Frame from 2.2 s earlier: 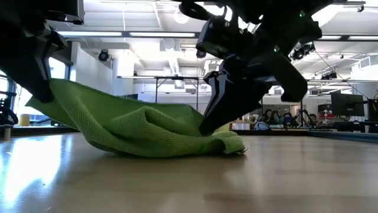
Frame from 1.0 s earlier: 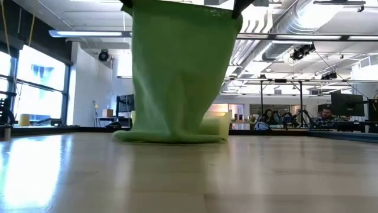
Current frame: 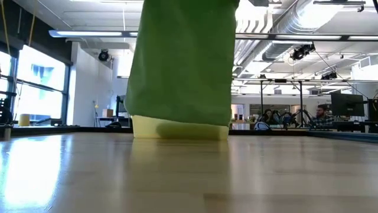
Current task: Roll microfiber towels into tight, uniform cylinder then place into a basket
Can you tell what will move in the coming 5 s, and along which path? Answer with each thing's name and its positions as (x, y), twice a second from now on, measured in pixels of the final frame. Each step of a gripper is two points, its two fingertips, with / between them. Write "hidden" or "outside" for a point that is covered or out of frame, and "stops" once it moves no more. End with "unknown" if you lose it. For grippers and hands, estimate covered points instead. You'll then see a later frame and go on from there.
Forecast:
green microfiber towel: (182, 58) (183, 64) (174, 89) (166, 99) (162, 118) (161, 129) (163, 132) (163, 134) (158, 137) (157, 138) (157, 140)
robot's left gripper: outside outside (64, 2)/(64, 2) outside (78, 68)/(78, 68) (104, 81)/(104, 81) (109, 95)/(109, 95) (117, 95)/(117, 95) (110, 108)/(110, 108) (112, 107)/(112, 107) (112, 105)/(110, 108)
robot's right gripper: outside (252, 5)/(252, 5) (293, 41)/(293, 41) (325, 15)/(325, 15) (255, 82)/(255, 82) (236, 101)/(236, 101) (233, 111)/(233, 111) (234, 113)/(234, 113) (233, 119)/(233, 119) (232, 122)/(229, 120) (237, 123)/(234, 122)

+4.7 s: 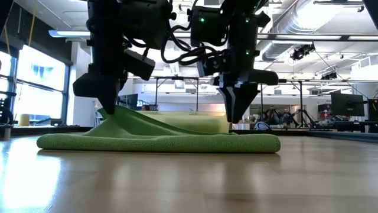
green microfiber towel: (157, 138) (157, 141) (156, 141) (155, 142) (155, 143) (158, 145) (164, 148) (171, 151) (179, 154) (198, 154) (221, 154)
robot's left gripper: (112, 107)/(112, 107) (110, 101)/(107, 107) (108, 103)/(104, 105) (112, 126)/(109, 128) (89, 139)/(87, 139) (86, 100)/(77, 93) (111, 119)/(107, 118) (105, 145)/(102, 142) (111, 101)/(100, 93) (107, 137)/(98, 135) (108, 125)/(95, 123)
robot's right gripper: (234, 122)/(230, 121) (243, 123)/(239, 122) (250, 145)/(247, 143) (251, 143)/(249, 140) (242, 134)/(242, 132) (243, 166)/(243, 161) (244, 143)/(241, 135) (232, 131)/(234, 130) (252, 131)/(251, 132) (284, 162)/(279, 158) (315, 125)/(305, 123)

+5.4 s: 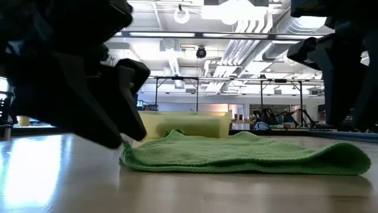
green microfiber towel: (239, 154) (245, 154) (239, 156) (239, 157) (227, 156) (204, 142) (181, 135) (173, 135) (170, 137) (167, 138) (165, 138)
robot's left gripper: (142, 128)/(120, 133) (142, 154)/(106, 168) (128, 165)/(89, 176) (126, 166)/(97, 175) (116, 157)/(110, 159) (93, 147)/(92, 148) (100, 109)/(100, 108) (89, 133)/(89, 133) (85, 138)/(85, 138) (97, 138)/(97, 138) (97, 138)/(98, 138)
robot's right gripper: (351, 127)/(329, 124) (374, 136)/(329, 128) outside/(336, 162) (370, 176)/(338, 164) (336, 165)/(335, 165) (320, 137)/(320, 137) (291, 132)/(291, 132) (264, 131)/(264, 131) (257, 130)/(256, 131) (308, 89)/(285, 98) (247, 135)/(238, 135)

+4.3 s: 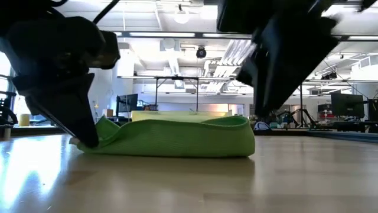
green microfiber towel: (168, 138) (166, 138) (163, 138) (160, 138) (155, 137) (153, 138) (155, 142) (159, 143) (162, 144) (161, 144) (155, 143)
robot's left gripper: (95, 137)/(95, 137) (97, 138)/(97, 138) (101, 136)/(101, 136) (99, 135)/(99, 135) (97, 103)/(96, 99) (120, 73)/(115, 68) (120, 125)/(118, 128) (111, 146)/(108, 150) (108, 148)/(105, 152) (105, 150)/(102, 153) (93, 122)/(89, 123)
robot's right gripper: (271, 109)/(262, 116) (271, 129)/(257, 131) (229, 135)/(224, 134) (227, 142)/(224, 140) (230, 162)/(227, 159) (231, 164)/(227, 161) (231, 164)/(228, 161) (236, 132)/(232, 131) (230, 135)/(223, 129) (242, 156)/(229, 146) (243, 169)/(238, 164)

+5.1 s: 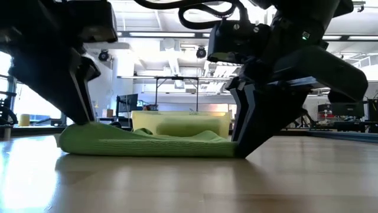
green microfiber towel: (154, 143) (155, 143) (155, 143) (152, 145) (126, 133) (116, 144) (120, 143) (120, 142) (120, 143) (117, 151) (123, 151)
robot's left gripper: (90, 116)/(85, 115) (65, 77)/(51, 71) (96, 120)/(77, 127) (97, 152)/(88, 159) (28, 90)/(24, 87) (36, 163)/(35, 163) (42, 164)/(42, 163) (44, 164)/(43, 163) (45, 163)/(44, 163) (45, 163)/(44, 163) (40, 164)/(40, 164)
robot's right gripper: (240, 168)/(237, 164) (242, 159)/(242, 159) (237, 146)/(237, 146) (239, 145)/(239, 145) (251, 121)/(251, 121) (220, 131)/(220, 132) (240, 95)/(226, 103) (210, 146)/(197, 133) (207, 121)/(193, 112) (219, 154)/(207, 147) (241, 163)/(224, 159)

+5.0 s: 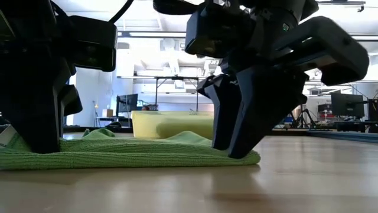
green microfiber towel: (123, 151) (127, 153) (126, 147) (124, 144) (124, 144) (124, 144) (141, 151) (143, 147) (144, 148) stops
robot's left gripper: (40, 164)/(40, 164) (39, 165)/(39, 164) (41, 127)/(30, 120) (22, 26)/outside (73, 89)/(24, 87) (60, 97)/outside (59, 146)/(20, 156) (63, 159)/(34, 169) (65, 160)/(43, 166) (60, 163)/(38, 165) (58, 163)/(35, 165)
robot's right gripper: (241, 163)/(224, 159) (251, 163)/(235, 162) (259, 181)/(242, 176) (256, 181)/(239, 176) (252, 179)/(236, 175) (251, 179)/(235, 174) (250, 178)/(234, 174) (269, 113)/(250, 119) (257, 135)/(235, 123) (262, 169)/(232, 146) (261, 176)/(247, 162)

